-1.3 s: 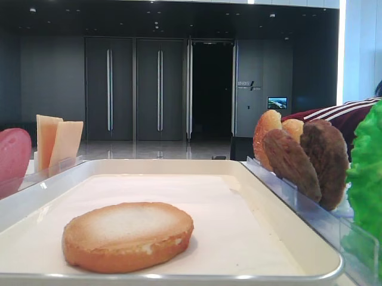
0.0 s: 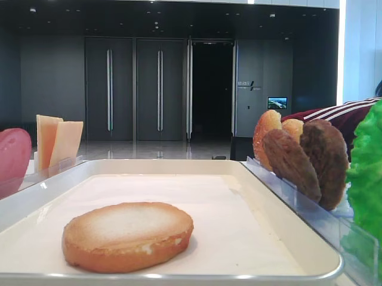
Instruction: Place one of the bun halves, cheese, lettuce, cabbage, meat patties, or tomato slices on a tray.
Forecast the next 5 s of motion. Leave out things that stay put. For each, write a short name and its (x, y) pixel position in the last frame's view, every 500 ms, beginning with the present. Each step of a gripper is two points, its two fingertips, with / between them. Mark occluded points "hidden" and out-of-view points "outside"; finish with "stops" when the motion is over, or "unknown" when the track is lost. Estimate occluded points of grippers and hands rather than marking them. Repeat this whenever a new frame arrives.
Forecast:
green lettuce leaf: (381, 173) (381, 173) (381, 173) (381, 173) (381, 173) (381, 173) (381, 167) (366, 117) (227, 42) (120, 52) (99, 134)
black robot gripper: outside outside outside outside outside outside outside (370, 13)/(381, 16) outside outside (110, 113)/(121, 124)

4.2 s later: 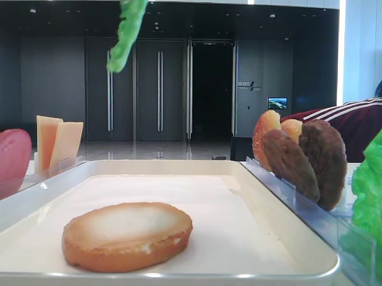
green lettuce leaf: (131, 9) (110, 91) (88, 174) (105, 195) (117, 210) (122, 218) (125, 222) stops
black robot gripper: outside outside (110, 113)/(121, 124) (122, 121)/(158, 148) (129, 126)/(181, 163) outside outside outside outside outside outside

